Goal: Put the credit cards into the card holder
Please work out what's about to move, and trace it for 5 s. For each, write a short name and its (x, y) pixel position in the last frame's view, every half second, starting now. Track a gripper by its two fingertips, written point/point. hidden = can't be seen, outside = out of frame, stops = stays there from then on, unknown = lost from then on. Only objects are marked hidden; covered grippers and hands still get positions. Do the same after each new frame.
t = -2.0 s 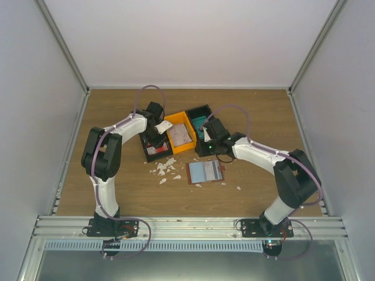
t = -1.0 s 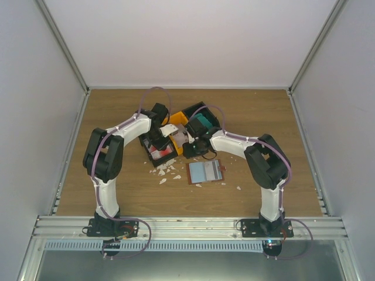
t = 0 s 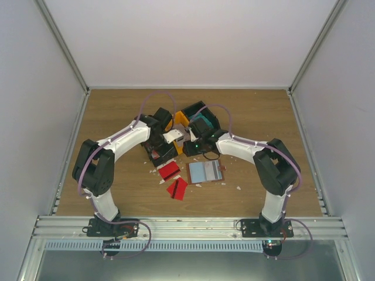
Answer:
robot's left gripper: (167, 153)/(172, 158) (168, 142)/(175, 148) (161, 151)/(170, 153) (168, 188)/(173, 188) (171, 193)/(175, 193) (174, 192)/(176, 192) (177, 189)/(179, 189) (178, 188)/(180, 188) (177, 188)/(179, 188) (177, 188)/(179, 188) (173, 189)/(178, 189)
robot's right gripper: (183, 151)/(191, 149) (186, 152)/(194, 150) (184, 172)/(195, 169) (181, 185)/(189, 183) (179, 188)/(187, 186) (177, 188)/(185, 187) (181, 185)/(187, 186) (186, 182)/(194, 182) (183, 186)/(191, 185) stops

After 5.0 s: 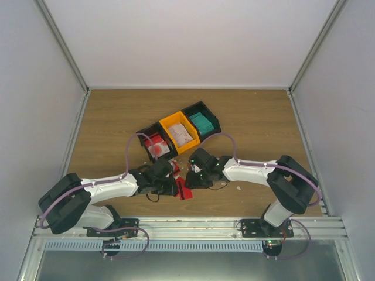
robot's left gripper: (173, 189)/(178, 189) (177, 190)/(179, 190) (179, 190)/(181, 190) (177, 189)/(180, 189) (165, 181)/(172, 181) (150, 176)/(158, 174) (151, 180)/(159, 178) (153, 180)/(160, 178) (153, 179)/(160, 177) (156, 182)/(164, 180) (163, 187)/(171, 186)
robot's right gripper: (185, 186)/(193, 186) (182, 187)/(189, 187) (182, 183)/(188, 184) (184, 181)/(191, 181) (180, 188)/(193, 185) (176, 190)/(193, 184) (181, 187)/(193, 185) (178, 188)/(193, 185) (178, 188)/(188, 185) (176, 186)/(189, 183) (184, 189)/(198, 188)

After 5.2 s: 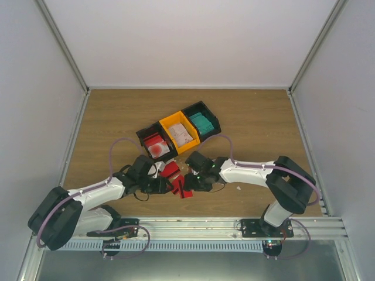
robot's left gripper: (166, 188)/(173, 188) (163, 177)/(172, 176) (159, 175)/(167, 173) stops
robot's right gripper: (184, 188)/(196, 189) (181, 181)/(193, 181) (176, 166)/(187, 166) (174, 167)/(182, 166) (170, 170)/(178, 170) (171, 167)/(180, 166) (171, 165)/(181, 164) (168, 167)/(178, 166) (167, 166)/(176, 165) (167, 168)/(176, 168) (173, 166)/(183, 164)

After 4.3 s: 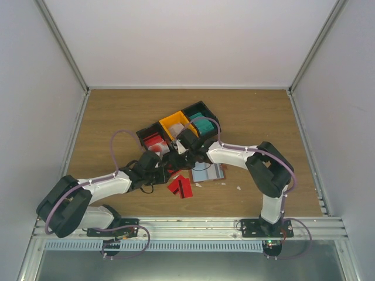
red credit card with black stripe: (172, 169) (172, 168) (172, 167) (173, 167) (173, 167) (174, 167) (175, 167) (175, 167) (176, 167) (180, 169) (185, 171)
robot's left gripper: (164, 177)/(170, 176) (161, 177)/(168, 176) (163, 176)/(169, 175) (163, 176)/(169, 175) (166, 178)/(172, 177) (162, 178)/(169, 177) (164, 175)/(170, 174) (165, 175)/(170, 174) (167, 176)/(172, 175) (173, 178)/(177, 177) (181, 177)/(185, 177)
robot's right gripper: (166, 168)/(174, 168) (173, 164)/(183, 163) (172, 170)/(181, 168) (172, 169)/(181, 169) (171, 170)/(179, 170) (175, 169)/(184, 168) (175, 170)/(185, 169) (175, 171)/(184, 172) (177, 170)/(185, 171) (181, 168)/(189, 169) (190, 169)/(199, 170)

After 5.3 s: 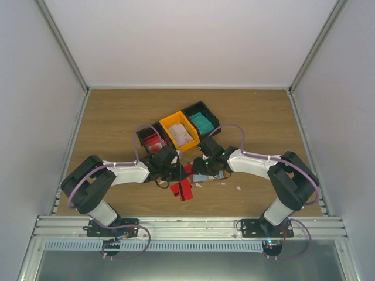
red credit card with black stripe: (188, 170) (191, 166) (189, 163) (197, 158) (196, 173) (195, 178) (196, 167) (197, 158) (199, 165) (200, 166) (201, 163)
robot's left gripper: (183, 176)/(187, 176) (184, 176)/(188, 175) (183, 175)/(188, 175) (178, 159)/(189, 163) (184, 166)/(190, 173) (189, 177)/(189, 177) (191, 167)/(191, 167) (188, 154)/(188, 154) (196, 170)/(196, 170) (198, 166)/(198, 166) (200, 163)/(200, 163)
robot's right gripper: (192, 170)/(202, 171) (192, 169)/(198, 170) (193, 164)/(193, 164) (201, 157)/(201, 157) (201, 172)/(201, 172) (200, 176)/(200, 176) (198, 175)/(200, 170) (202, 156)/(209, 155) (216, 170)/(228, 170) (218, 173)/(228, 173) (217, 173)/(225, 173)

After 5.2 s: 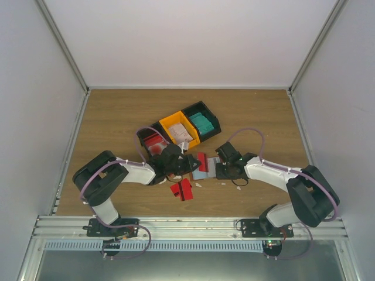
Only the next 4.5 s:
red credit card with black stripe: (202, 162) (202, 165) (203, 166) (202, 168) (201, 168) (203, 166) (205, 164) (205, 166) (206, 167) (208, 167)
robot's left gripper: (200, 163)/(200, 163) (200, 166)/(200, 166) (201, 167)/(201, 167) (199, 169)/(199, 169) (197, 170)/(198, 170) (200, 168)/(200, 168) (203, 166)/(203, 166) (201, 169)/(201, 168) (205, 168)/(205, 168) (205, 169)/(210, 167)

